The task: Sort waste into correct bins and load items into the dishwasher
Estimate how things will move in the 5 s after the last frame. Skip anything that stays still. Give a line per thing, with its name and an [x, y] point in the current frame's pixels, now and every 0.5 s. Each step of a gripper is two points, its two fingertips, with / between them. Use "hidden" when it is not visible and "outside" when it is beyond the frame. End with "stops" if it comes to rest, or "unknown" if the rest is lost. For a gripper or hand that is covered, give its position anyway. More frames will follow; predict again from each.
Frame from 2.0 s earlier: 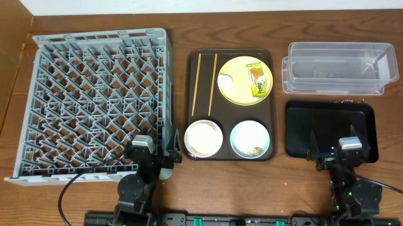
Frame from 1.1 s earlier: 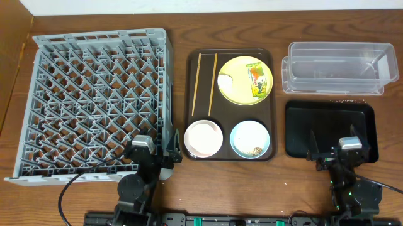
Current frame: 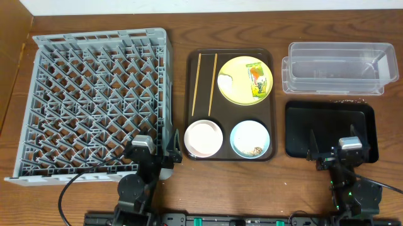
yellow-green snack wrapper: [257, 80] [257, 80] [257, 80] [257, 80] [257, 80] [257, 80] [257, 80] [257, 80] [257, 80] [262, 75] [287, 56]
right gripper: [312, 130]/[351, 125] [312, 130]/[351, 125] [312, 130]/[351, 125] [312, 130]/[351, 125] [312, 130]/[351, 125] [300, 136]/[338, 126] [290, 112]/[303, 101] [267, 96]/[264, 86] [248, 87]/[265, 82] [258, 82]/[264, 80] [284, 63]/[288, 60]

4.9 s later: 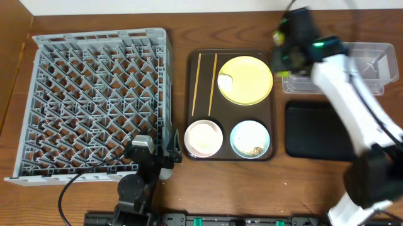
yellow-green snack wrapper: [280, 55] [316, 61] [326, 73] [326, 79] stops
yellow plate: [245, 80] [245, 80] [245, 80] [245, 80] [247, 77] [247, 73] [247, 71] [248, 75] stops
right gripper: [277, 63]/[281, 60] [312, 63]/[315, 61] [315, 57]/[310, 46] [250, 78]/[244, 61] [222, 92]/[218, 76] [222, 89]/[218, 76] [223, 87]/[219, 75] [225, 93]/[221, 82] [226, 94]/[223, 86] stops

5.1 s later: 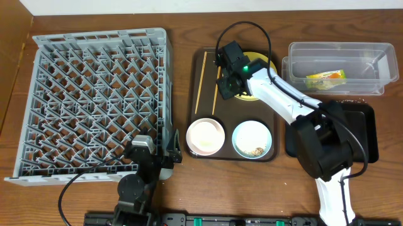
light blue bowl: [252, 139] [252, 139] [252, 139] [252, 139] [252, 139] [252, 139] [251, 140] [247, 141] [246, 141] [254, 137] [264, 136]
right gripper: [225, 92]/[224, 87] [268, 68]/[267, 63] [320, 74]/[318, 70] [324, 75]/[312, 62] [320, 70]/[309, 58] [268, 87]/[263, 76] [248, 125]/[241, 111] [240, 145]/[231, 135] [239, 147]/[229, 138] [246, 151]/[236, 152] [251, 144]/[246, 147]

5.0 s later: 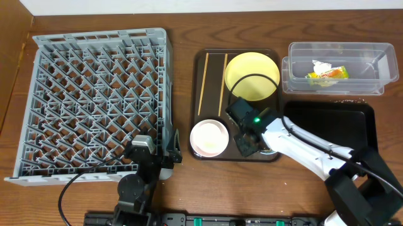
light blue bowl: [264, 136] [277, 126] [315, 122] [319, 118] [322, 114] [317, 109] [305, 102] [273, 100] [263, 123] [254, 124] [249, 124]
rice and food scraps: hidden [278, 128] [320, 127] [321, 131] stops
right gripper: [251, 144]/[246, 147] [265, 129]/[260, 130] [305, 114]/[309, 117] [314, 111]/[317, 115] [323, 109]/[326, 114] [318, 106]/[321, 110] [306, 100]/[309, 103] [266, 100]/[270, 104] [248, 125]/[250, 128] [240, 121]/[235, 117] [232, 121]/[226, 115]

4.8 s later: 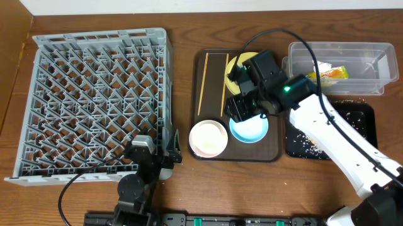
white cup: [208, 139] [208, 139] [208, 139] [215, 125] [224, 108] [224, 109] [221, 116] [217, 114] [178, 110] [116, 129] hidden
left gripper: [137, 129]/[177, 129] [132, 129]/[174, 131] [127, 129]/[171, 132] [141, 126]/[180, 128] [160, 122]/[192, 123] [206, 121]/[209, 119] [221, 126]/[215, 119] [216, 123]/[211, 116] [178, 112]/[171, 117] [113, 124]/[123, 135] [79, 138]/[101, 146]
right gripper: [236, 119]/[227, 110] [226, 124]/[224, 122] [217, 129]/[221, 134] [223, 117]/[227, 122] [232, 101]/[235, 105] [236, 97]/[238, 101] [234, 96]/[241, 111] [231, 93]/[240, 109] [237, 102]/[243, 110] [242, 109]/[246, 112] [242, 111]/[246, 114]

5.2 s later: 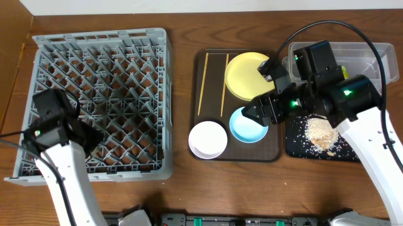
white cup: hidden [84, 157] [95, 161] [95, 161] hidden hidden hidden hidden hidden hidden hidden
left gripper: [76, 139]/[96, 146] [74, 146]/[98, 143] [77, 156]/[104, 133] [156, 123]/[159, 138] [174, 139]/[179, 138] stops
right gripper: [242, 112]/[246, 115] [241, 114]/[245, 117] [241, 114]/[245, 117] [243, 101]/[248, 107] [245, 97]/[250, 104] [246, 100]/[251, 107] [265, 110]/[285, 105] [283, 124]/[314, 111] [292, 139]/[327, 123] stops

